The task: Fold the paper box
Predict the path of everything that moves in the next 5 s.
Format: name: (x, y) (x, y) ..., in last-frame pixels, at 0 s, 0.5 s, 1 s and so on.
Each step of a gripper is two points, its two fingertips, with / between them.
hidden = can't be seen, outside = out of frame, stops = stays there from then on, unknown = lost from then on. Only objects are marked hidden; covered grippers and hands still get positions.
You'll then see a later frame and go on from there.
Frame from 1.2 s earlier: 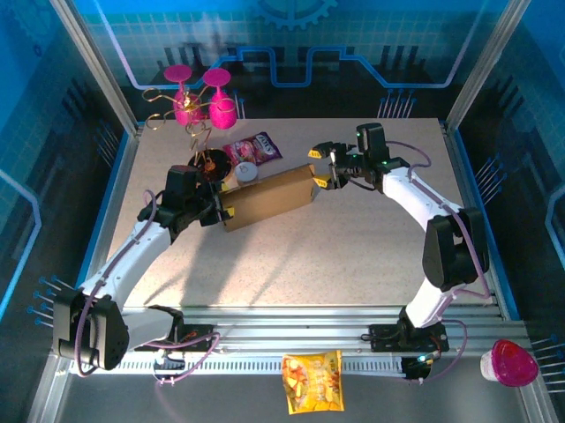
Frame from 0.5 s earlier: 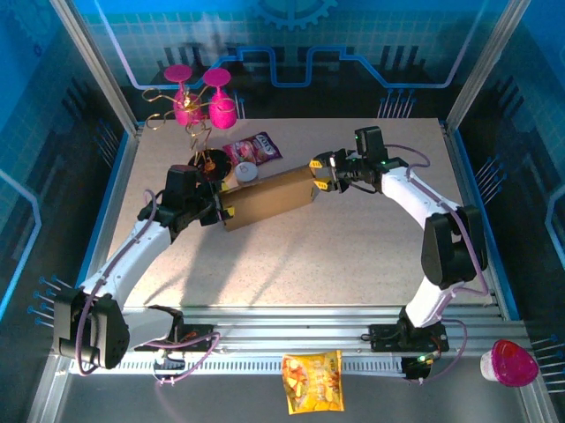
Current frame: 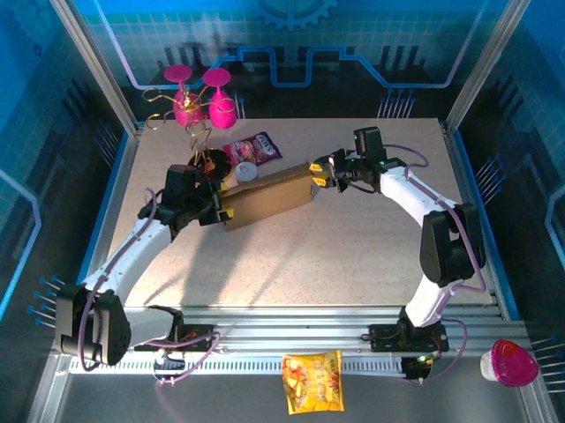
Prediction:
brown cardboard box: (267, 197) (266, 197) (265, 197) (265, 197) (266, 197) (269, 198) (275, 210) (280, 220) stops
robot's left gripper: (231, 209)/(227, 191) (229, 198)/(227, 175) (218, 209)/(218, 189) (221, 213)/(221, 202) (221, 211)/(221, 206) (222, 215)/(223, 206) (237, 249)/(241, 236) (192, 225)/(205, 194) (149, 246)/(180, 231) (169, 216)/(197, 206) (168, 209)/(197, 202)
robot's right gripper: (311, 169)/(313, 177) (312, 171)/(313, 177) (312, 170)/(313, 176) (312, 170)/(313, 175) (312, 172)/(313, 175) (315, 173)/(318, 180) (352, 172)/(359, 180) (364, 172)/(391, 188) (376, 221)/(409, 219) (368, 199)/(397, 196) (371, 200)/(401, 198)

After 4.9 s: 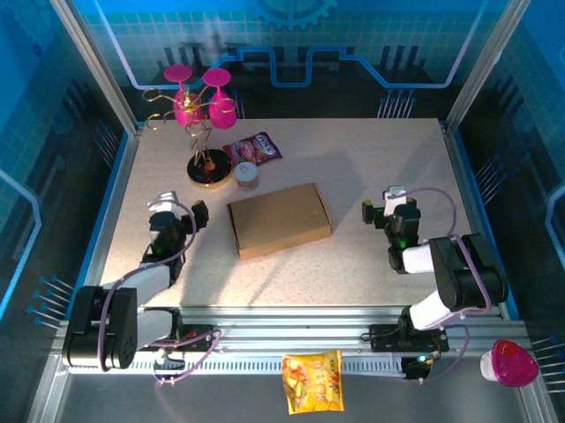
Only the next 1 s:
robot's left gripper: (169, 210)/(198, 203) (175, 197)/(204, 193) (179, 200)/(208, 197)

